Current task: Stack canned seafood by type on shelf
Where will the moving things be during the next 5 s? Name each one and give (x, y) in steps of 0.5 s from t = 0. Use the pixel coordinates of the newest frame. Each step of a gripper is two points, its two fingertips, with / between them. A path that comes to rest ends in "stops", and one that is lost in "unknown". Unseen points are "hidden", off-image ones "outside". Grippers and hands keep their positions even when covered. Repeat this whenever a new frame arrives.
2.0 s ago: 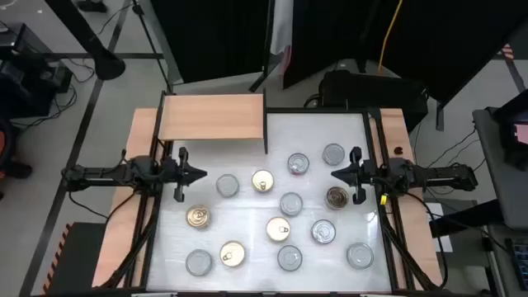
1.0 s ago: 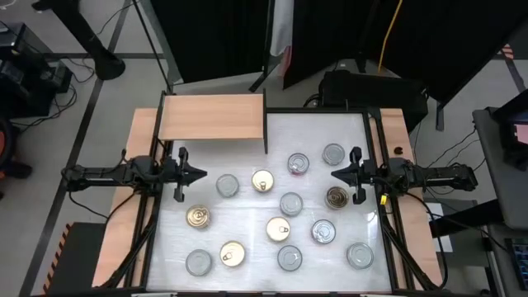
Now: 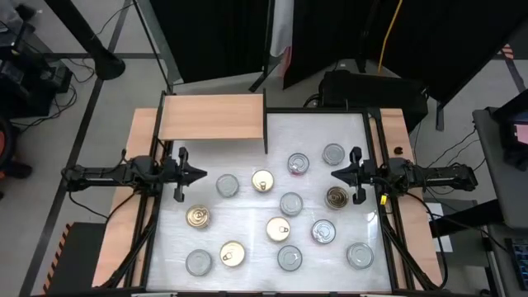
robot's left gripper: (207, 174)/(207, 176) (207, 174)/(207, 176) (207, 174)/(207, 176) (207, 174)/(207, 176) (205, 171)/(205, 172) (176, 127)/(177, 128) (179, 92)/(179, 94) (236, 159)/(236, 160) (250, 180)/(250, 182) (245, 179)/(246, 180) (228, 163)/(229, 164)
robot's right gripper: (331, 174)/(331, 174) (331, 174)/(331, 174) (331, 174)/(331, 174) (331, 174)/(331, 174) (331, 174)/(331, 174) (331, 174)/(331, 174) (331, 174)/(331, 174) (331, 174)/(331, 174) (331, 173)/(331, 173) (351, 153)/(351, 153) (347, 123)/(347, 123)

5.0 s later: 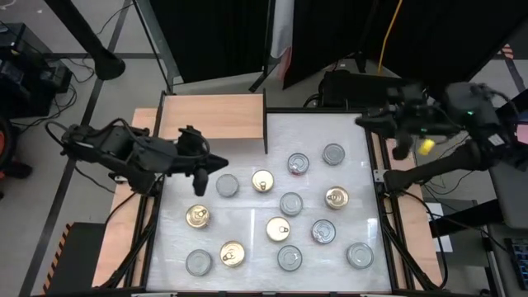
robot's left gripper: (228, 163)/(229, 164) (215, 186)/(215, 187) (221, 187)/(221, 189) (227, 182)/(227, 184) (227, 180)/(228, 181) (227, 180)/(228, 181) (227, 180)/(227, 181) (227, 179)/(227, 181) (226, 179)/(227, 181) (221, 178)/(221, 180) (222, 173)/(222, 175)
robot's right gripper: (347, 123)/(347, 123) (335, 162)/(335, 162) (346, 165)/(346, 165) (339, 164)/(339, 164) (335, 161)/(335, 161) (336, 164)/(336, 164) (333, 168)/(333, 168) (336, 162)/(336, 162) (338, 164)/(338, 164) (335, 174)/(335, 174) (346, 165)/(346, 165)

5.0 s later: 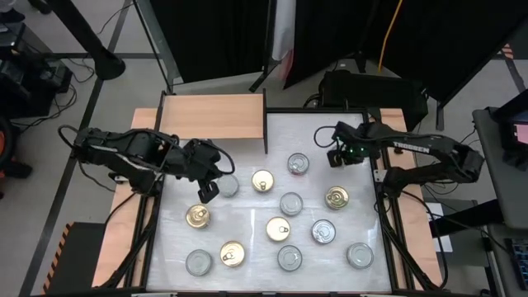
silver can: hidden hidden hidden hidden hidden (341, 164) (340, 163) (338, 162) (331, 160) (272, 75) (232, 96)
robot's left gripper: (222, 173)/(222, 175) (222, 174)/(222, 176) (222, 174)/(222, 176) (220, 174)/(221, 176) (217, 174)/(218, 176) (218, 174)/(219, 176) (219, 174)/(219, 175) (219, 174)/(219, 175) (216, 170)/(217, 171) (191, 126)/(192, 127) (188, 119)/(189, 121)
robot's right gripper: (346, 165)/(346, 165) (344, 165)/(344, 165) (344, 164)/(344, 164) (348, 177)/(348, 177) (342, 178)/(344, 176) (343, 176)/(339, 160) (346, 169)/(341, 154) (344, 164)/(342, 155) (327, 160)/(328, 155) (278, 70)/(277, 69) (238, 92)/(239, 95)

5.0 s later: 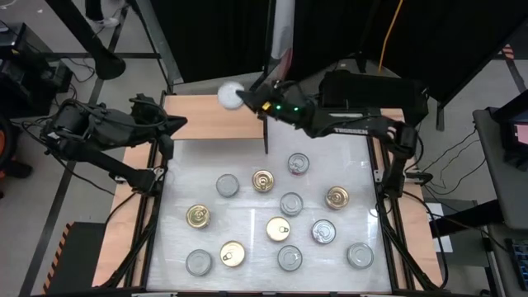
silver can: (232, 96) (239, 106) (246, 115) (251, 121) stops
robot's left gripper: (188, 119)/(189, 121) (188, 121)/(188, 122) (188, 121)/(189, 123) (192, 123)/(193, 124) (202, 127)/(203, 129) (205, 138)/(206, 139) stops
robot's right gripper: (238, 92)/(239, 95) (244, 111)/(248, 114) (248, 115)/(254, 118) (248, 114)/(259, 116) (246, 112)/(257, 108) (250, 106)/(259, 101) (246, 112)/(246, 111) (248, 132)/(248, 132) (250, 126)/(250, 126) (250, 123)/(250, 123) (250, 120)/(250, 120)

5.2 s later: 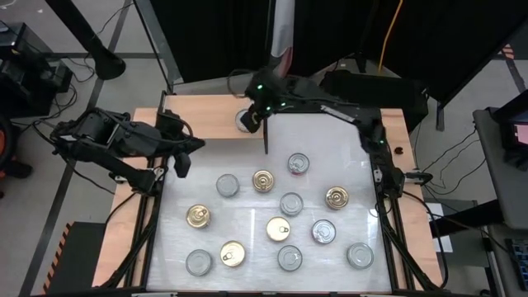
silver can: (228, 186) (228, 186) hidden hidden hidden hidden (220, 196) stops
robot's left gripper: (205, 144)/(206, 146) (205, 190)/(205, 190) (221, 195)/(221, 195) (220, 197)/(220, 197) (221, 192)/(221, 193) (216, 198)/(216, 198) (214, 207)/(215, 207) (215, 193)/(218, 197) (212, 203)/(214, 208) (210, 206)/(212, 210) (212, 201)/(214, 205)
robot's right gripper: (247, 115)/(247, 115) (276, 161)/(276, 161) (306, 192)/(306, 192) (313, 195)/(313, 195) (317, 196)/(317, 196) (317, 194)/(317, 194) (316, 192)/(316, 192) (288, 193)/(288, 193) (269, 189)/(269, 189) (271, 185)/(271, 185) (279, 184)/(279, 184)

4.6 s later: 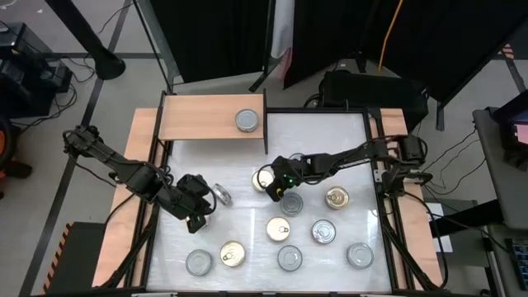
gold pull-tab can: (262, 181) (262, 181) (262, 181) (262, 181) (262, 181) (261, 181) (260, 181) (267, 182) (272, 182) stops
robot's left gripper: (210, 206)/(212, 210) (213, 200)/(215, 204) (214, 196)/(216, 200) (214, 196)/(216, 200) (214, 196)/(216, 200) (214, 195)/(216, 200) (214, 194)/(216, 199) (218, 186)/(220, 190) (245, 182)/(248, 185) (257, 179)/(269, 185) (262, 174)/(273, 183)
robot's right gripper: (272, 184)/(272, 184) (276, 187)/(276, 187) (273, 186)/(273, 186) (272, 186)/(272, 186) (272, 185)/(272, 185) (272, 186)/(272, 186) (270, 183)/(270, 183) (273, 185)/(273, 185) (282, 193)/(282, 193) (311, 166)/(311, 166) (319, 153)/(319, 153)

